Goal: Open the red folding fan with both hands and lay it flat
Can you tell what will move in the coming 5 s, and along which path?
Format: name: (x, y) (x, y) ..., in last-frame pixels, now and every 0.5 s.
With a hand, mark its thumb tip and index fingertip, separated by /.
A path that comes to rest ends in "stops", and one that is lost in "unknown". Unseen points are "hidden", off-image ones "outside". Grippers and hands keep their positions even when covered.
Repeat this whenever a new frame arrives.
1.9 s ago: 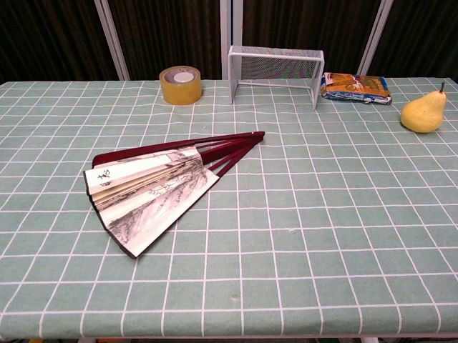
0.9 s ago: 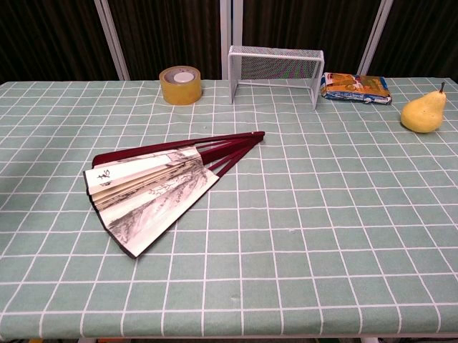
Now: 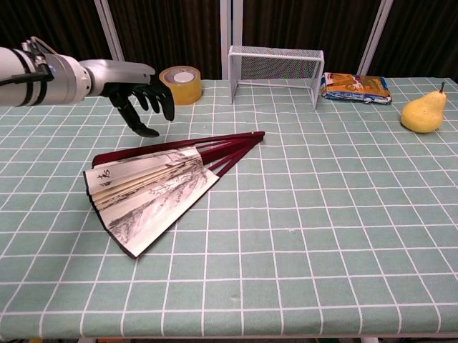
red folding fan: (157, 186) (157, 186) (157, 186) (159, 188) (160, 189) (160, 189) (160, 191) (158, 191) (158, 191) (145, 187) (127, 139)
left robot hand: (157, 134)/(170, 119) (167, 150)/(177, 140) (187, 137)/(176, 139) (194, 137)/(180, 141) (198, 132)/(184, 136) (198, 133)/(187, 136) (201, 146)/(192, 144) (193, 158)/(191, 146) (192, 156)/(190, 145) (180, 157)/(185, 146) (166, 100)/(167, 85)

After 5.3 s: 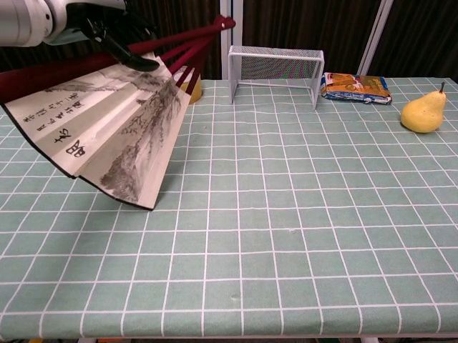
red folding fan: (117, 109) (135, 66) (141, 48) (149, 42) (151, 44) (177, 45) (197, 34) (197, 32) (198, 52) (206, 95) (227, 137)
left robot hand: (157, 66)/(157, 49) outside outside outside outside outside (125, 35)/(123, 16) (122, 61)/(125, 42) (122, 92)/(126, 75) (120, 132)/(134, 105) (120, 174)/(161, 115)
right robot hand: outside (438, 132)/(394, 106) (330, 100)/(308, 71) (266, 76)/(260, 59) (256, 59)/(261, 46) (288, 27)/(294, 18) (311, 2)/(321, 0) (338, 1)/(346, 0) (351, 16)/(348, 9) (355, 57)/(342, 46) (361, 105)/(353, 95)

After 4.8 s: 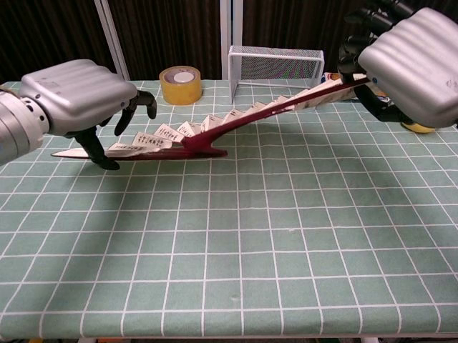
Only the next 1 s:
red folding fan: (215, 127) (245, 152) (261, 178)
left robot hand: (118, 167)/(152, 117) (123, 184)/(174, 112) (116, 146)/(154, 67)
right robot hand: (357, 88)/(347, 80) (367, 131)/(361, 117) (403, 214)/(357, 137)

